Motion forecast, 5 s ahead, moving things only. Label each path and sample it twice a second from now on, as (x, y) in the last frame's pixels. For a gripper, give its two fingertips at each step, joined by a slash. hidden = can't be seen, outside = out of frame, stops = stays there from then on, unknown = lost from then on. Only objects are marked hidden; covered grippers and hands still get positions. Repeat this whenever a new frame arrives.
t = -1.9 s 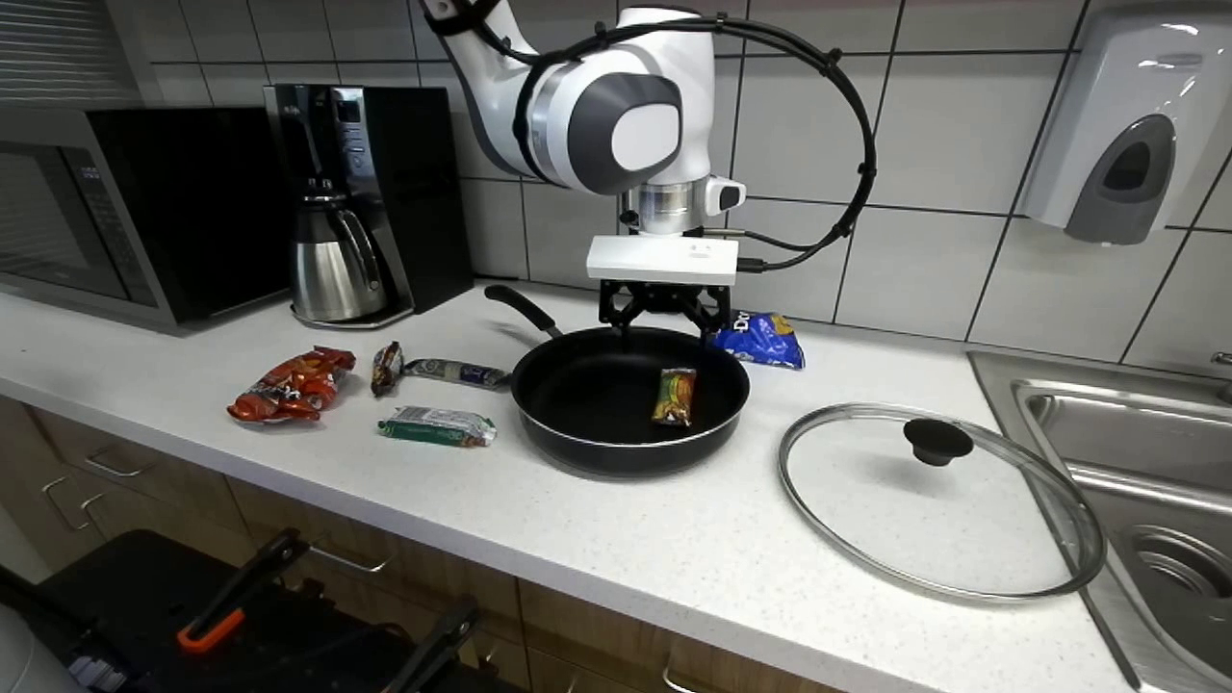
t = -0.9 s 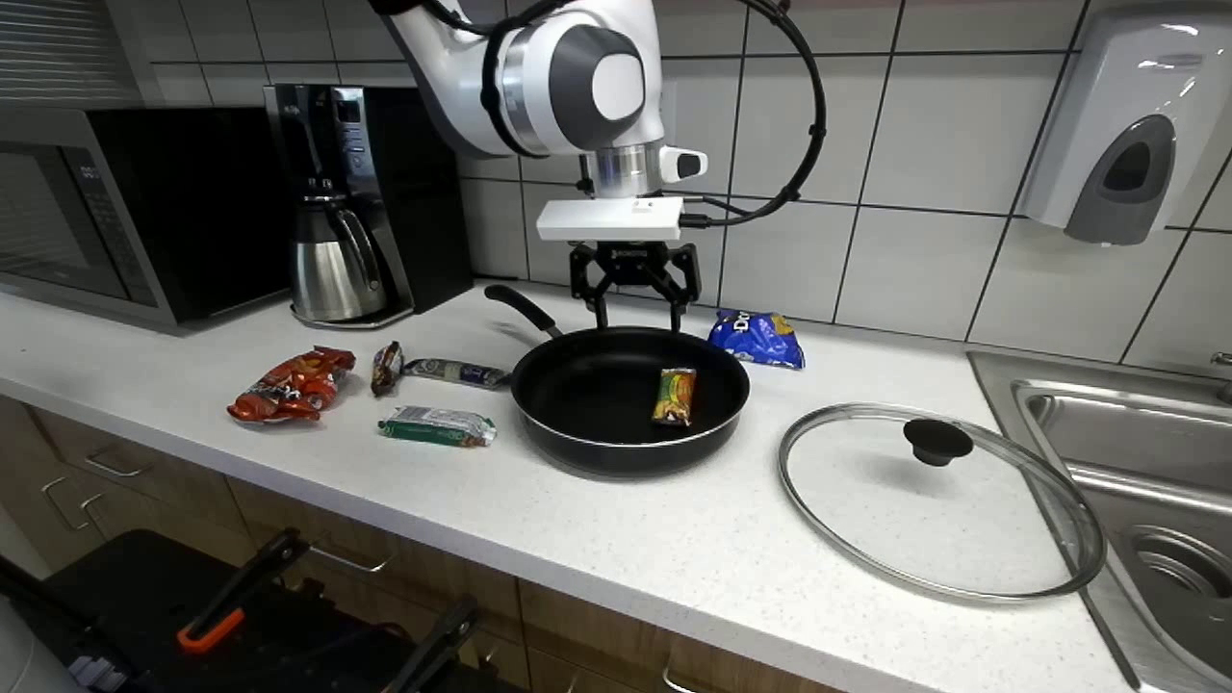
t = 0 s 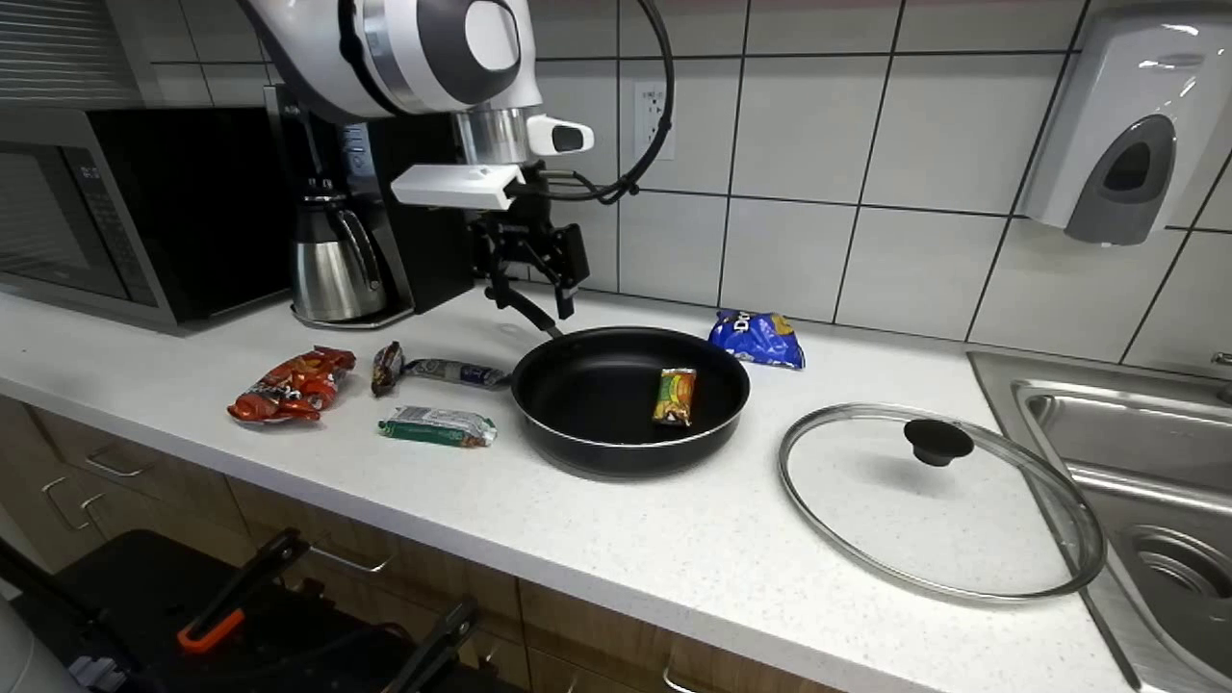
gripper: (563, 317)/(506, 307) (537, 333)/(484, 321) (537, 333)/(484, 321) (537, 333)/(484, 321) (532, 335)/(479, 323) (489, 359)/(433, 349) (488, 372)/(417, 373) (489, 371)/(416, 383) (444, 360)/(376, 377) (434, 378)/(367, 397) (439, 389)/(373, 407)

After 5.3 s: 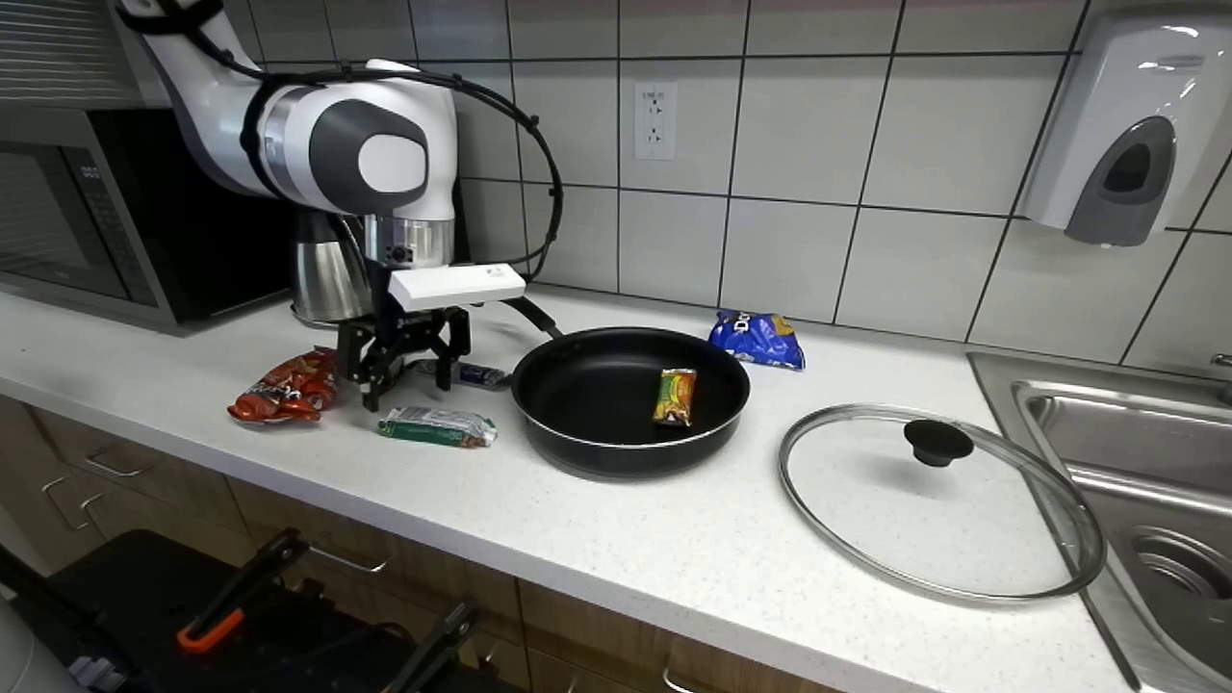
green and silver granola bar: (437, 427) (437, 427) (437, 427) (437, 427) (436, 429) (436, 419) (459, 398) (513, 389) (568, 379) (622, 377) (656, 381)
gripper: (439, 389)/(373, 407) (445, 393)/(385, 418) (439, 393)/(384, 425) (445, 403)/(391, 439) (446, 414)/(409, 441) (441, 417)/(421, 431) (449, 385)/(428, 398) (488, 361)/(465, 373) (572, 369)/(545, 381) (624, 360)/(595, 371) (658, 366)/(631, 375)

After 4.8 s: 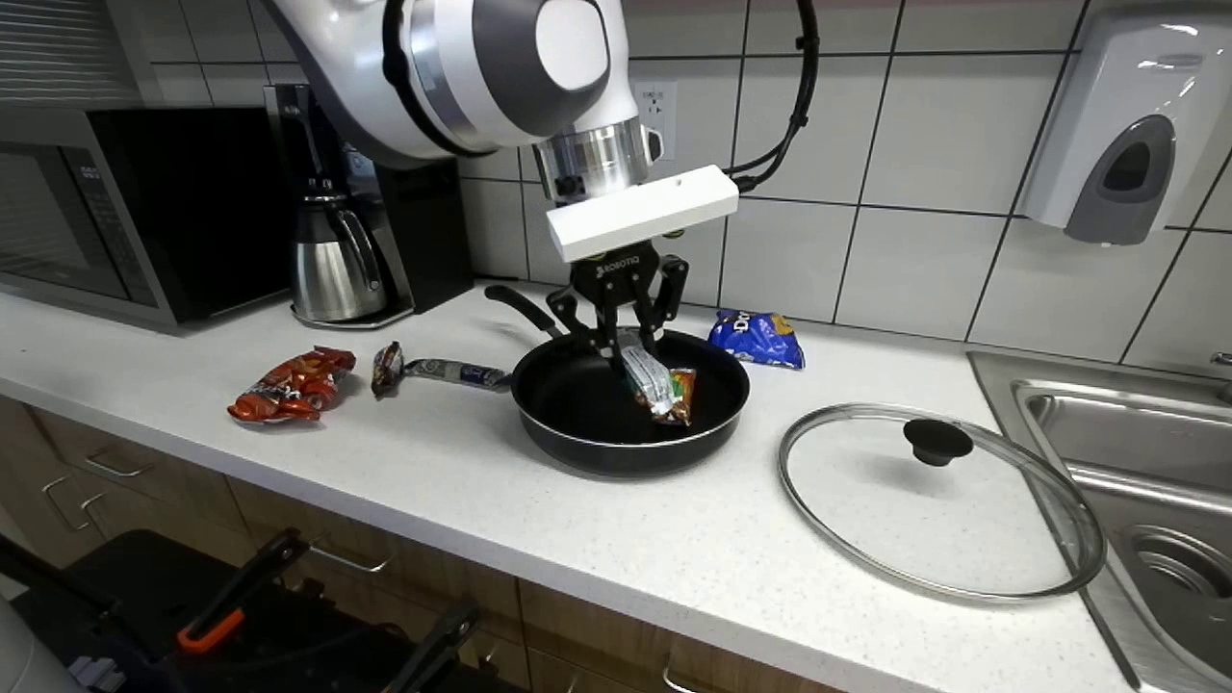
green and silver granola bar: (651, 381) (665, 381) (625, 402) (589, 420) stops
gripper: (648, 362)/(620, 372) (669, 372)/(643, 381) (679, 357)/(624, 377) (616, 307)/(555, 335) (537, 296)/(487, 328) (529, 297)/(482, 329) (530, 298)/(484, 331) (507, 304)/(469, 338) (488, 319)/(454, 352) (478, 343)/(446, 375) (474, 351)/(444, 381)

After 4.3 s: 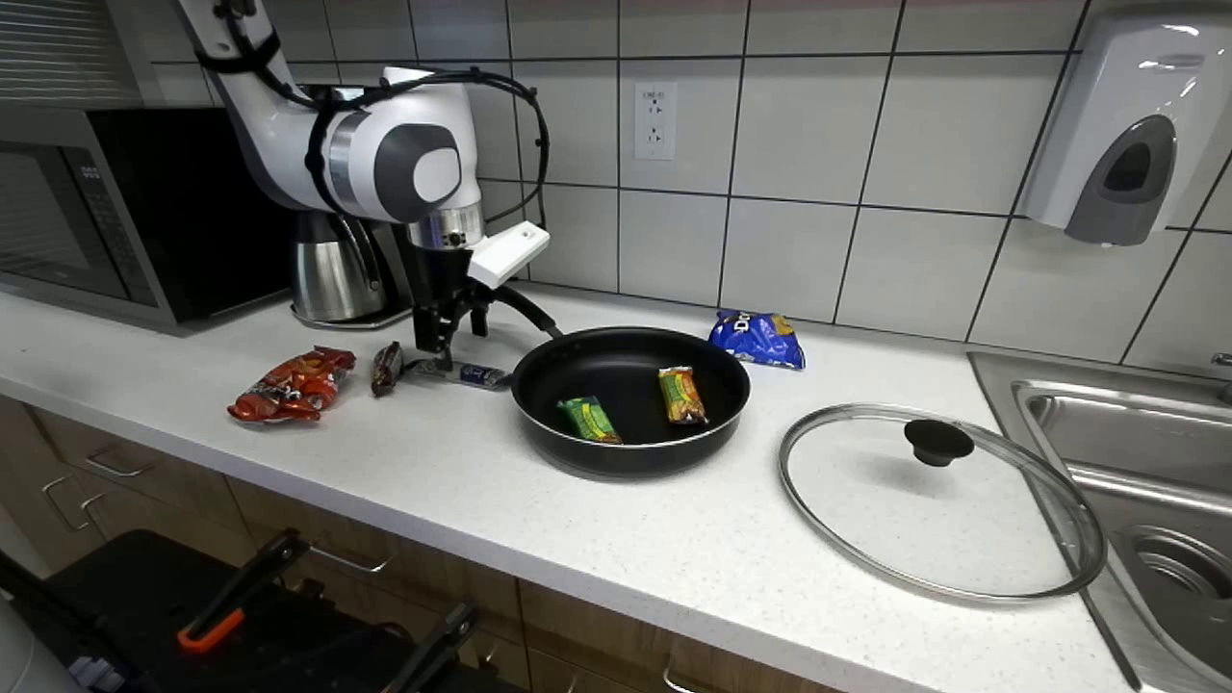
dark blue and grey snack bar: (458, 373) (458, 372) (458, 371) (461, 361) (470, 337) (488, 321) (544, 336) (580, 362) (603, 394) (622, 420) (622, 420)
gripper: (478, 337)/(446, 369) (474, 350)/(444, 381) (470, 361)/(451, 381) (462, 366)/(457, 372) (467, 340)/(461, 345) (489, 318)/(483, 323) (547, 333)/(540, 339) (605, 354)/(594, 360) (639, 366)/(624, 374) (649, 347)/(599, 375) (592, 310)/(536, 345)

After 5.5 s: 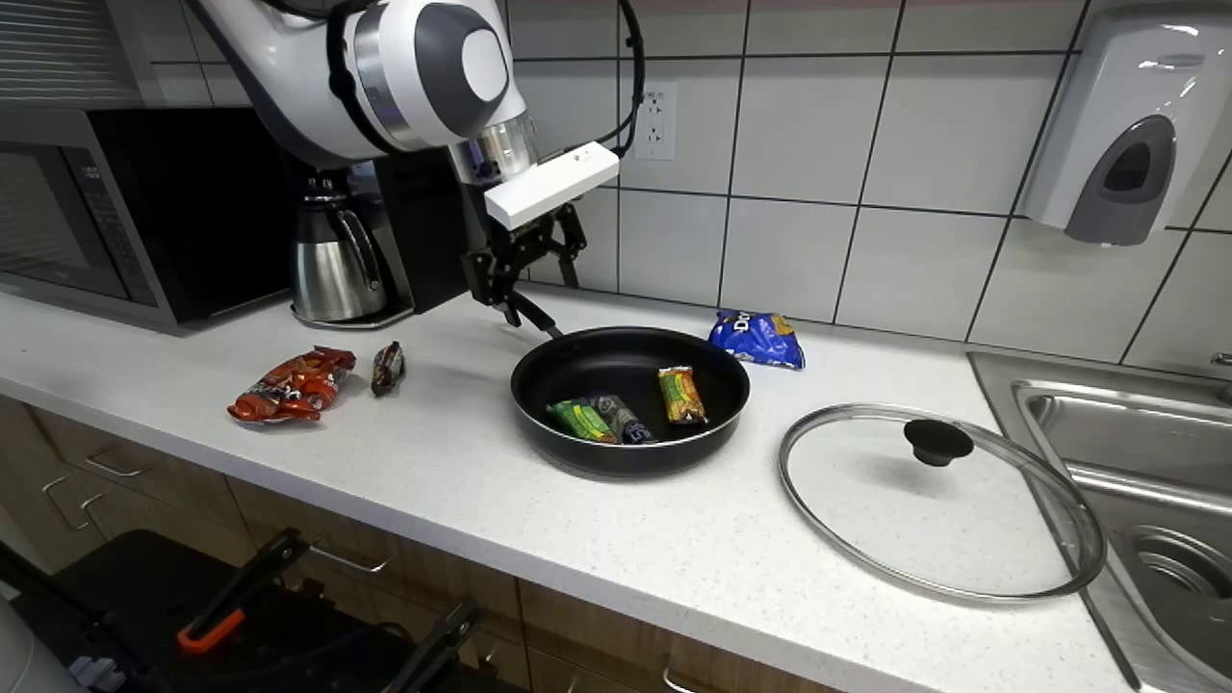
gripper: (569, 289)/(517, 323) (538, 273)/(488, 305) (487, 266)/(439, 297) (482, 270)/(434, 300) (454, 290)/(398, 314) (450, 318)/(388, 335) (441, 338)/(379, 353) (422, 335)/(359, 350) (419, 347)/(354, 361) (422, 352)/(357, 365) (410, 361)/(374, 369)

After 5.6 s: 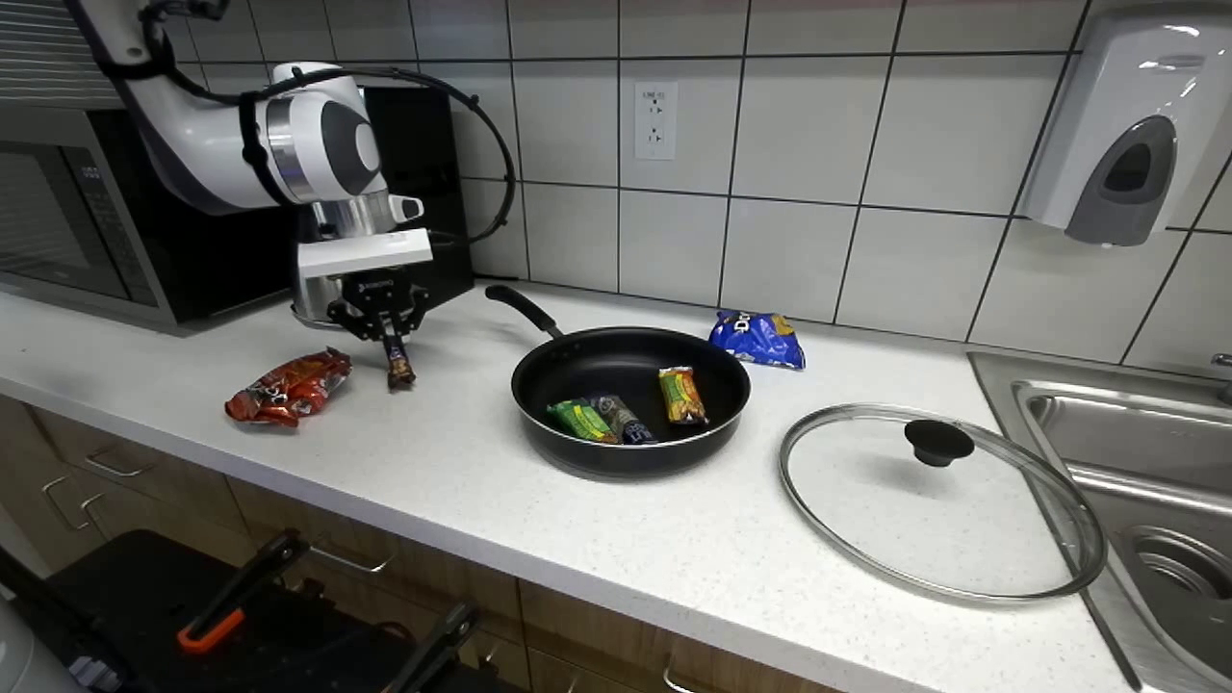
brown Snickers bar: (397, 360) (420, 322) (452, 293) (498, 313) (556, 338) (614, 355) (633, 362) (626, 378) (622, 387) stops
gripper: (402, 359)/(393, 361) (426, 321)/(418, 323) (459, 290)/(450, 292) (498, 301)/(489, 303) (566, 328)/(556, 329) (623, 350)/(613, 352) (623, 343)/(614, 346) (626, 340)/(606, 348) (642, 327)/(587, 348) (693, 343)/(619, 361) (702, 350)/(626, 366)

